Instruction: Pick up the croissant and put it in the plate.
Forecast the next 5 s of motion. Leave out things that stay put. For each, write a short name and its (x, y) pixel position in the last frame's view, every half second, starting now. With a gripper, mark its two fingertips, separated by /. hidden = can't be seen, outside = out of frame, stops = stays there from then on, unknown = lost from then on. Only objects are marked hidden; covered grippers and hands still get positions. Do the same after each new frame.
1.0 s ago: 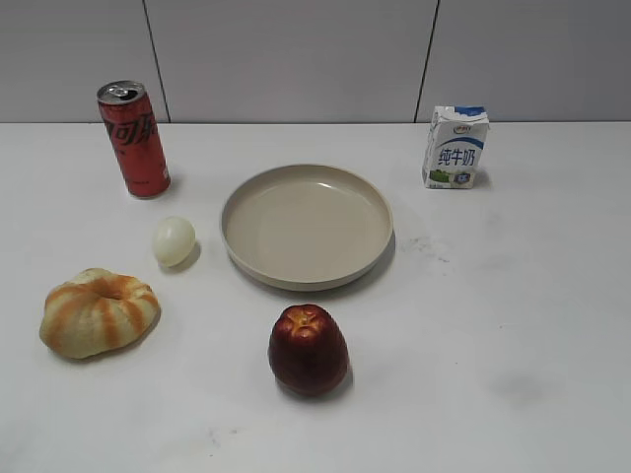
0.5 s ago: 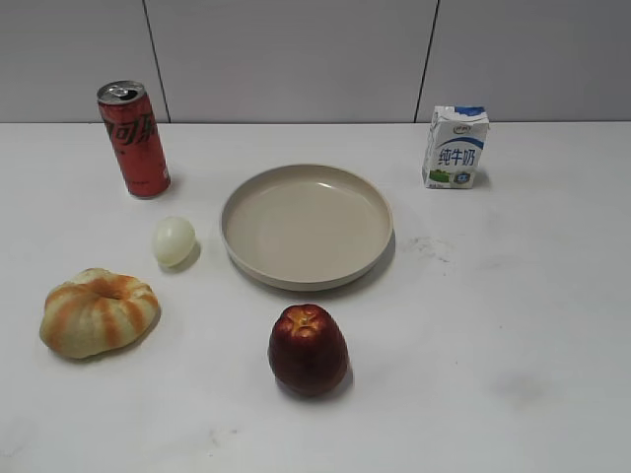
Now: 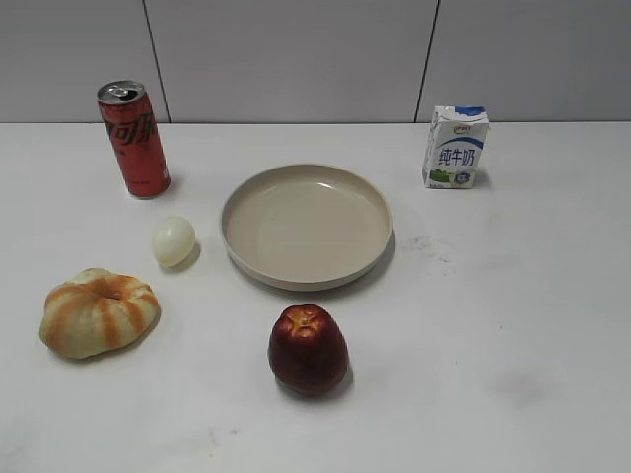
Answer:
orange-striped croissant: (100, 312) (100, 312) (100, 312) (94, 282) (100, 239) (191, 234) (283, 230) (290, 230) stops
robot's left gripper: outside outside/(43, 265) (44, 298)/(91, 293) (69, 297)/(76, 296) (100, 145)/(108, 144) (259, 164)/(265, 164) (258, 196)/(301, 199) (192, 81)/(243, 91) outside outside outside

